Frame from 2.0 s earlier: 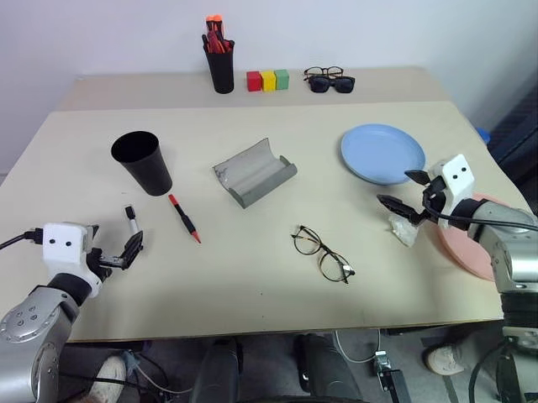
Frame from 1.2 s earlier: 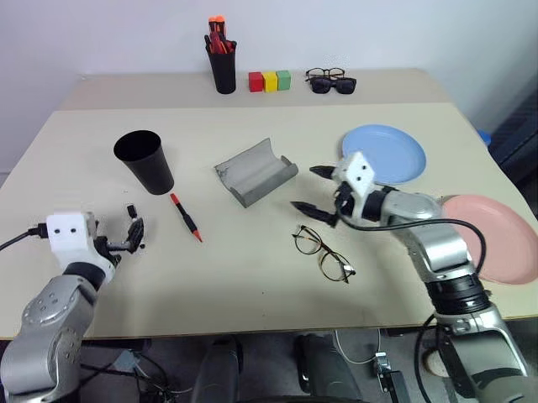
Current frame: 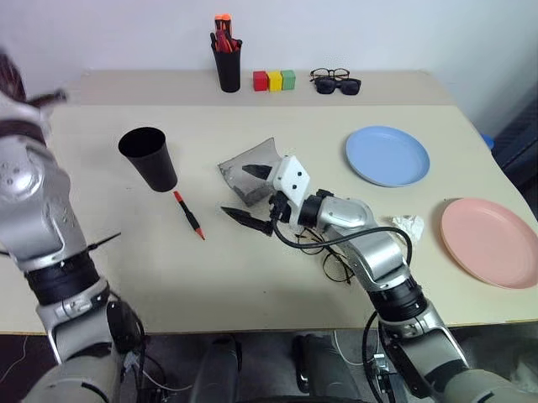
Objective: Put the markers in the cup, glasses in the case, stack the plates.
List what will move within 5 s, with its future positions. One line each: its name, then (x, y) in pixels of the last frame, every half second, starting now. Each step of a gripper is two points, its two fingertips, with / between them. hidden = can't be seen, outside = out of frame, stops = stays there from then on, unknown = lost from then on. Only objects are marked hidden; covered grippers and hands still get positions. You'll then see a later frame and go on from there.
white marker with black cap: hidden (116, 112) hidden hidden (150, 168) (150, 168) (150, 168) (150, 168) hidden (147, 163) (147, 163)
red and black marker: (185, 218) (185, 218) (185, 218) (185, 218) (185, 218) (173, 190) (108, 85) (111, 107) hidden (140, 157) (140, 157)
left gripper: (0, 50)/(5, 49) (104, 82)/(113, 81) (92, 74)/(123, 71) (133, 162)/(160, 158) (166, 213)/(180, 210) (170, 169)/(178, 167) (99, 64)/(108, 63) (99, 87)/(111, 86) (123, 99)/(151, 100) (249, 184)/(275, 203) (262, 188)/(268, 193)
right gripper: (220, 207)/(241, 168) (223, 182)/(247, 146) (224, 183)/(249, 147) (223, 187)/(248, 150) (225, 192)/(248, 155) (226, 196)/(249, 159) (224, 193)/(247, 157) (223, 191)/(247, 155) (235, 190)/(259, 154) (287, 191)/(308, 156) (299, 199)/(324, 166)

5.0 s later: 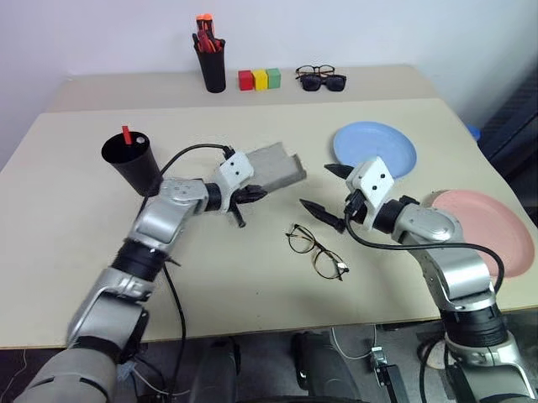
gray glasses case: (264, 172) (264, 206) (261, 205) (261, 205) (261, 205) (261, 205) (261, 205) (261, 208) (260, 212) (256, 226) (253, 237)
round thin-framed glasses: (322, 254) (322, 257) (322, 257) (324, 254) (304, 216) (275, 204) (258, 210) (259, 217) (260, 219) (257, 226) hidden
left gripper: (262, 188)/(268, 193) (257, 202)/(261, 234) (235, 207)/(245, 239) (224, 207)/(239, 238) (195, 213)/(213, 241) (189, 209)/(210, 236) (187, 207)/(208, 233) (216, 189)/(230, 204) (254, 175)/(257, 178) (254, 195)/(256, 198) (247, 215)/(250, 218)
right gripper: (299, 199)/(324, 166) (313, 238)/(333, 207) (317, 260)/(333, 229) (323, 248)/(325, 243) (304, 209)/(307, 205) (274, 198)/(277, 194) (253, 204)/(256, 200) (275, 214)/(285, 195) (305, 217)/(321, 189) (315, 209)/(334, 185) (336, 184)/(356, 168)

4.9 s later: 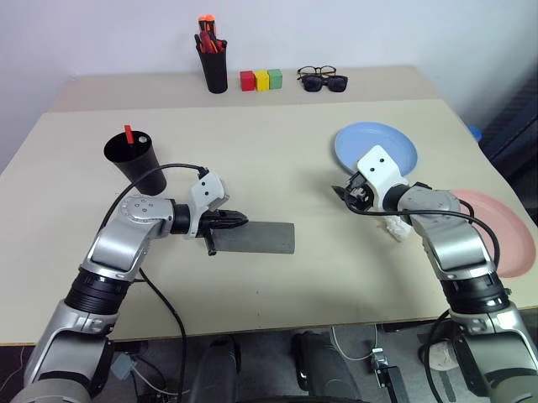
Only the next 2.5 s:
blue plate: (380, 154) (383, 146) (441, 192) (490, 235) stops
crumpled white tissue: (403, 228) (403, 228) (403, 228) (403, 228) (403, 228) (467, 204)
left gripper: (245, 217)/(249, 221) (251, 204)/(254, 207) (280, 210)/(282, 213) (301, 213)/(303, 217) (279, 213)/(282, 217) (281, 206)/(282, 209)
right gripper: (332, 186)/(356, 168) (351, 176)/(356, 170) (402, 211)/(408, 205) (419, 238)/(442, 221) (395, 233)/(403, 225) (458, 211)/(464, 204)

